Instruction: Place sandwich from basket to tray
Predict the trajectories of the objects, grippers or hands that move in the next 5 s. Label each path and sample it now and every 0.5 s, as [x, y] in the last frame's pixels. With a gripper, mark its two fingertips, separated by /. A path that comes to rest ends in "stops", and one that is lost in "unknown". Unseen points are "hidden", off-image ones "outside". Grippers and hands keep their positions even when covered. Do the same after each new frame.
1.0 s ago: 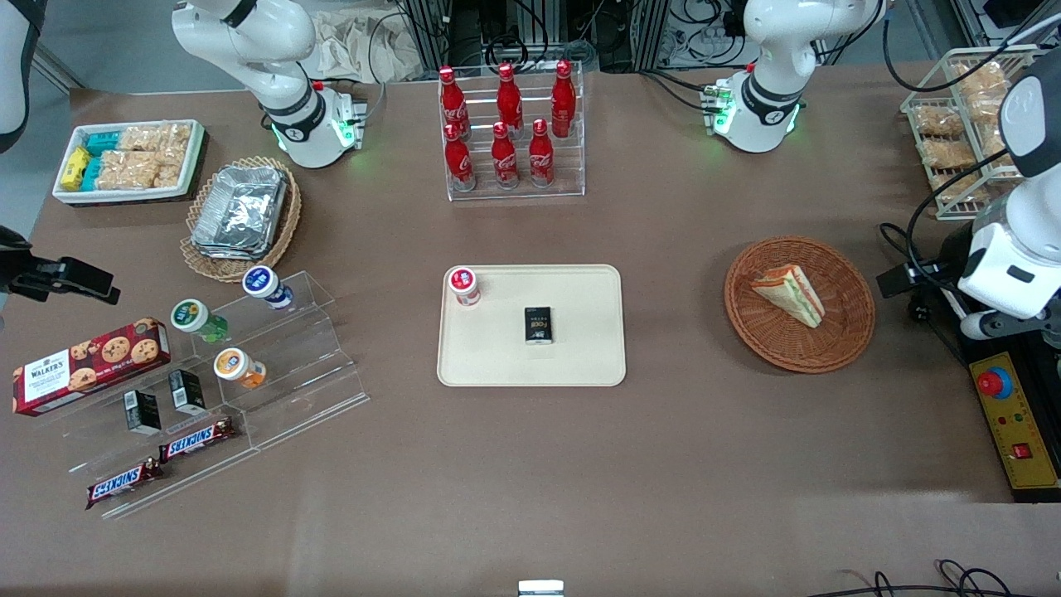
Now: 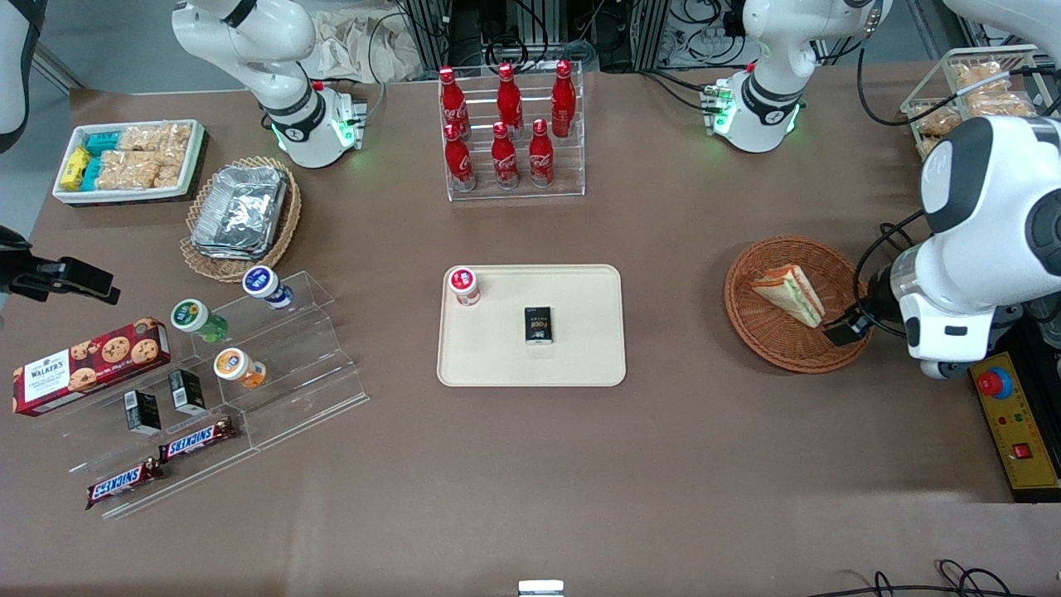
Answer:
wrapped triangular sandwich: [791, 294] [791, 294] [791, 294] [791, 294] [791, 294] [791, 294] [791, 294] [795, 295] [833, 294] [840, 293] [749, 290]
gripper: [834, 331]/[876, 292] [811, 336]/[843, 293] [791, 323]/[819, 283] [784, 304]/[811, 267] [785, 302]/[810, 265] [784, 299]/[807, 264] [785, 299]/[807, 267] [793, 293]/[801, 281] [832, 292]/[839, 285] [858, 287]/[868, 281] [755, 268]/[768, 266]

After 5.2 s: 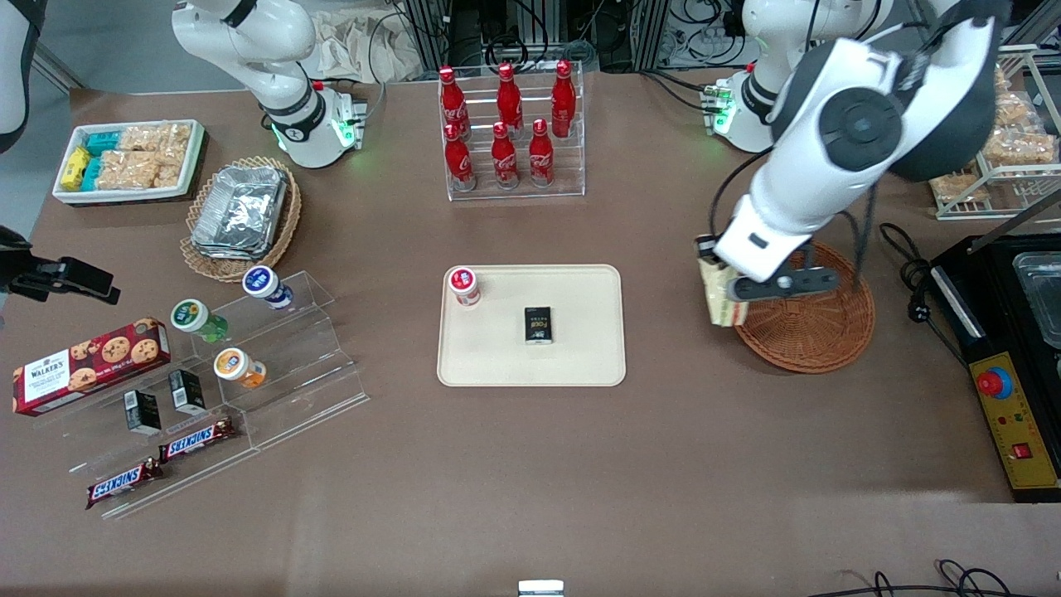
wrapped triangular sandwich: [721, 289] [632, 302] [595, 305] stops
gripper: [718, 267]/[730, 265] [627, 284]/[638, 284] [591, 290]/[600, 290] [599, 299]/[608, 299] [583, 303]/[621, 302] [585, 317]/[632, 313] [642, 327]/[695, 310] [722, 312]/[777, 282] [732, 314]/[785, 284] [739, 317]/[792, 285] [764, 325]/[815, 290]

